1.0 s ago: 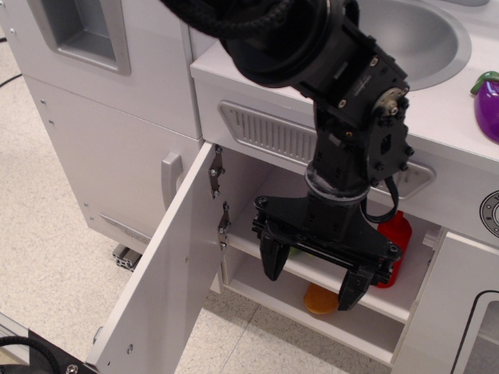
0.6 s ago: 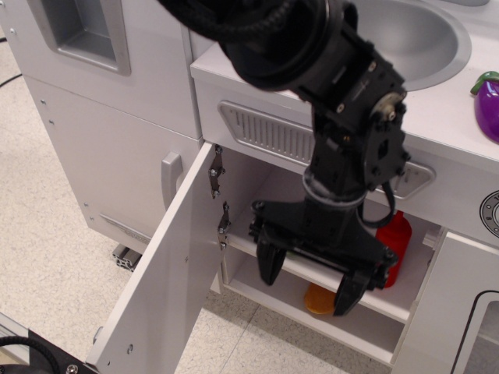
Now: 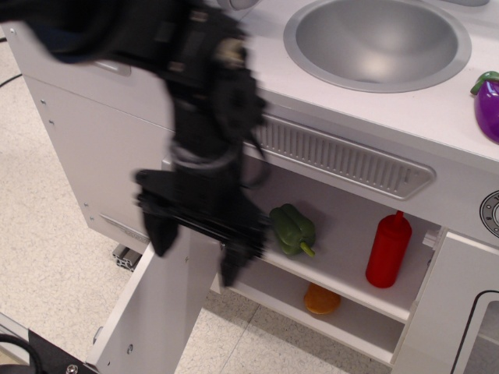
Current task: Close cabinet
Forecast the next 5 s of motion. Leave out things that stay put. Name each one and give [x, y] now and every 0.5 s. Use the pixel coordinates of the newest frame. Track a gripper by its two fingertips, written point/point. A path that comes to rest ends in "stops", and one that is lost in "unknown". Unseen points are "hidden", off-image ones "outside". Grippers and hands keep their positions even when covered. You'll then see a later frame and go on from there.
white cabinet door with grey handle: [166, 290] [166, 290] [166, 290] [222, 303] [284, 277] [284, 277] [284, 277] [291, 272] [302, 262] [313, 245] [313, 243]
black robot gripper: [161, 255]/[228, 285] [108, 248]/[170, 273] [121, 263]/[182, 285] [204, 288]/[269, 306] [306, 304]/[380, 318] [245, 302]/[327, 314] [186, 323]/[256, 327] [211, 332]/[276, 327] [267, 330]/[327, 321] [295, 318]/[351, 307] [283, 330]/[342, 320]

